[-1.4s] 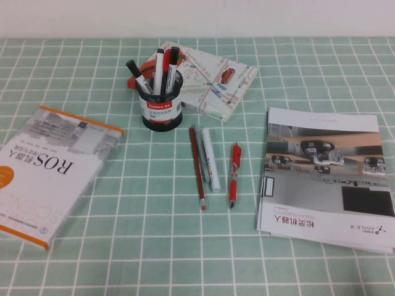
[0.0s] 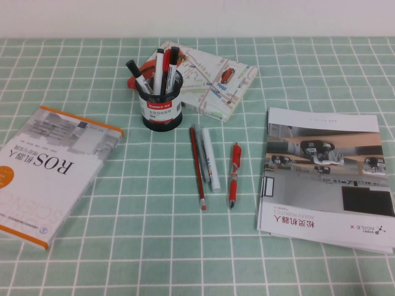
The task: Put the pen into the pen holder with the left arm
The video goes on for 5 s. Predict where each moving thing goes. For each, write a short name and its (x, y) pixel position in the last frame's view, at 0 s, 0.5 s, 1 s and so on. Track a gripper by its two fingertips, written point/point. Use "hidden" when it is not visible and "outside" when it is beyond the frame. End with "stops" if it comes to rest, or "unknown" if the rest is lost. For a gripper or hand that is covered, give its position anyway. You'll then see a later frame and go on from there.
red pencil: (197, 168) (197, 168) (197, 168) (197, 168) (197, 168) (197, 168) (195, 169) (189, 172) (187, 161) (185, 107) (178, 70)
robot's left gripper: outside outside (25, 219)/(26, 219) (144, 159)/(144, 159) (185, 158)/(198, 161) (179, 168)/(197, 171) (183, 167)/(201, 169) (188, 171)/(193, 172) (184, 174)/(185, 174) (184, 124)/(185, 124) (148, 39)/(149, 39)

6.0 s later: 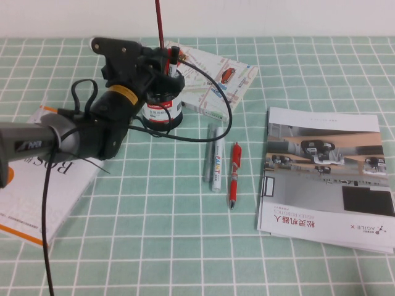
red pencil: (162, 47) (170, 62) (175, 72) stops
robot's left gripper: (164, 53)/(165, 53) (173, 64)/(175, 65) (158, 60)/(174, 65) (159, 45)/(160, 45) (134, 110)/(134, 110) (136, 105)/(136, 105) (18, 130)/(18, 130) outside outside outside outside

